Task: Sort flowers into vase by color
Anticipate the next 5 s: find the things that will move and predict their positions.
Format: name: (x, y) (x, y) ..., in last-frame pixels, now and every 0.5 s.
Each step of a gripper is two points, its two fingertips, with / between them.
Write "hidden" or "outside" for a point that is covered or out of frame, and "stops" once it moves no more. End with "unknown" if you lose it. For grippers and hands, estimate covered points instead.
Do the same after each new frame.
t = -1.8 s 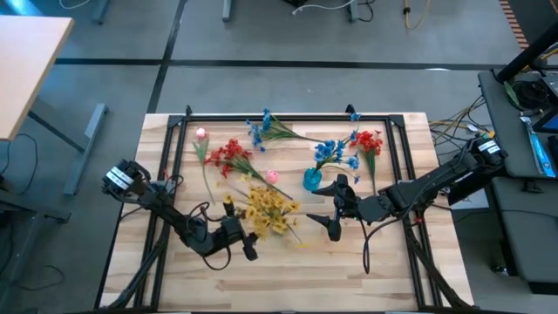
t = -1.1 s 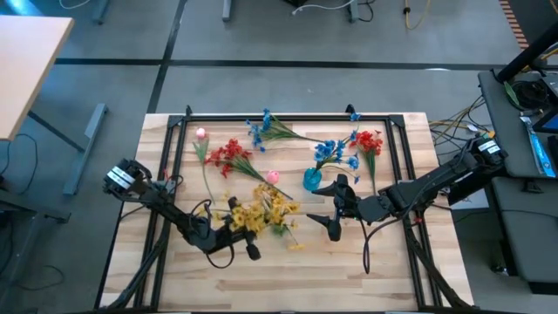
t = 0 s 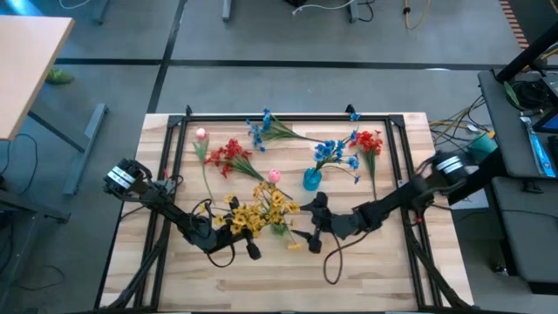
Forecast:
robot's left gripper: (272, 214)/(272, 215) (272, 215)/(272, 215) (273, 214)/(274, 214) (275, 214)/(275, 215) (277, 215)/(277, 216) (276, 217)/(277, 221) (267, 215)/(272, 227) (262, 212)/(267, 225) (255, 222)/(259, 236) (233, 224)/(237, 237) (218, 200)/(225, 211)
robot's right gripper: (291, 229)/(295, 209) (276, 230)/(279, 213) (276, 226)/(277, 220) (276, 226)/(277, 219) (276, 226)/(277, 219) (276, 226)/(277, 219) (276, 227)/(277, 219) (277, 234)/(278, 218) (291, 232)/(294, 215) (333, 222)/(341, 210) (373, 198)/(386, 193)

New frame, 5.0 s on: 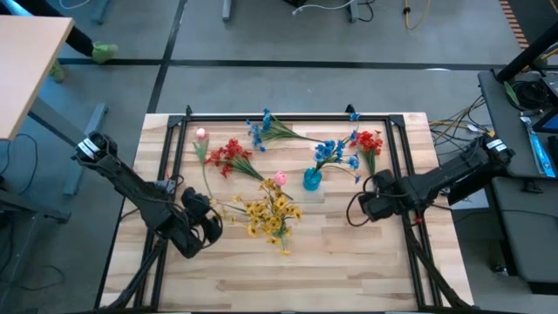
small red flower bunch: (368, 153) (368, 153) (368, 153) (368, 153) (365, 154) (360, 168) (353, 190) (347, 212) (346, 214) (343, 213) (336, 200)
robot's right gripper: (373, 198)/(386, 193) (369, 186)/(381, 183) (370, 182)/(384, 178) (368, 194)/(381, 191) (369, 197)/(375, 196) (369, 206)/(369, 206) (375, 228)/(375, 228) (372, 258)/(373, 257) (360, 243)/(372, 241) (346, 227)/(358, 223) (348, 226)/(349, 226)

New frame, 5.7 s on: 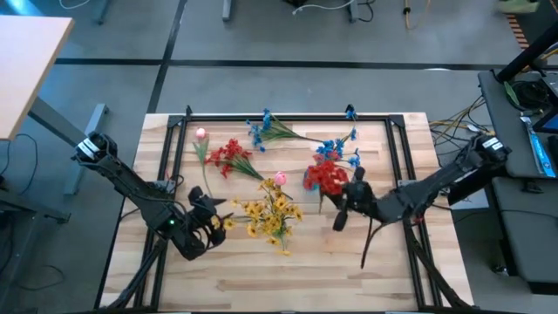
small red flower bunch: (326, 181) (329, 171) (332, 161) (333, 156) (333, 163) (334, 167) (332, 165) (327, 164) (326, 163) (324, 161) (321, 159)
robot's right gripper: (320, 187)/(320, 186) (325, 158)/(325, 157) (324, 156)/(325, 155) (323, 158)/(324, 156) (320, 165)/(325, 155) (319, 171)/(328, 157) (322, 169)/(333, 155) (316, 171)/(328, 157) (317, 168)/(328, 154) (315, 167)/(326, 154) (319, 159)/(323, 154)

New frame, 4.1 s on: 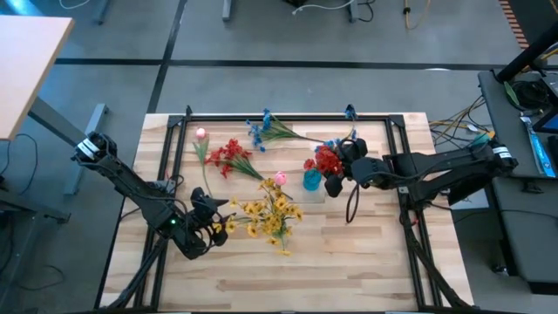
robot's left gripper: (229, 201)/(236, 212) (229, 201)/(236, 212) (229, 201)/(236, 212) (229, 201)/(236, 212) (229, 201)/(236, 212) (229, 201)/(236, 212) (233, 195)/(240, 206) (232, 183)/(235, 195) (220, 174)/(225, 186) (232, 161)/(236, 173) (249, 161)/(250, 173)
robot's right gripper: (317, 167)/(328, 153) (316, 165)/(325, 154) (319, 158)/(322, 154) (314, 162)/(316, 159) (313, 164)/(319, 156) (320, 164)/(329, 152) (329, 161)/(337, 148) (333, 165)/(340, 150) (333, 163)/(340, 147) (327, 160)/(333, 142) (325, 161)/(332, 144)

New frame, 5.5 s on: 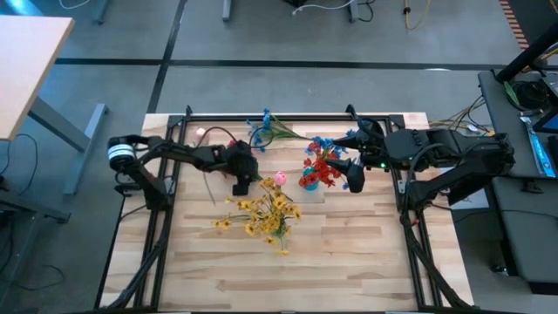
large red flower bunch: (239, 163) (230, 170) (223, 161) (217, 150) (221, 151) (233, 160) (252, 171) (276, 182) (300, 193) (323, 214) (363, 218)
robot's left gripper: (256, 171)/(255, 180) (252, 173)/(252, 173) (236, 142)/(236, 142) (223, 116)/(223, 116) (238, 129)/(238, 129) (257, 141)/(257, 141) (261, 139)/(262, 140) (244, 124)/(246, 136) (223, 125)/(224, 142) (244, 180)/(243, 200) (280, 223)/(280, 245)
robot's right gripper: (325, 161)/(332, 144) (326, 162)/(332, 145) (322, 162)/(327, 142) (303, 152)/(307, 132) (276, 137)/(277, 127) (267, 124)/(267, 115) (269, 124)/(268, 124) (282, 112)/(282, 112) (317, 152)/(317, 152) (328, 205)/(328, 204) (336, 227)/(336, 227)

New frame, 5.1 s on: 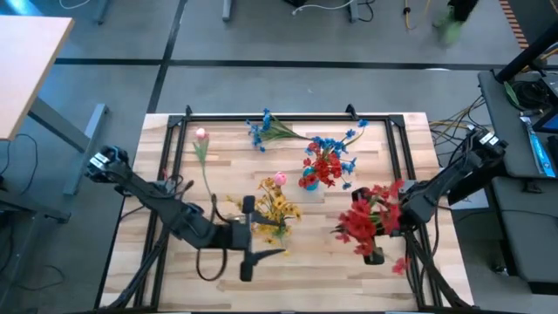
large red flower bunch: (372, 218) (377, 205) (363, 185) (357, 180) (354, 179) (352, 179) (351, 177) (350, 173) (348, 172) (346, 171) (344, 168)
robot's left gripper: (286, 226)/(286, 249) (293, 218)/(297, 238) (245, 202)/(252, 223) (229, 156)/(235, 174) (246, 156)/(250, 171) (260, 170)/(261, 185) (272, 166)/(275, 183) (280, 167)/(280, 184) (292, 167)/(292, 183) (299, 168)/(298, 184) (304, 170)/(302, 185)
robot's right gripper: (337, 229)/(337, 229) (334, 217)/(334, 217) (328, 192)/(328, 192) (331, 187)/(331, 187) (330, 187)/(330, 186) (326, 186)/(326, 186) (325, 188)/(325, 188) (327, 180)/(327, 180) (325, 180)/(325, 180) (325, 180)/(325, 180) (324, 175)/(324, 175)

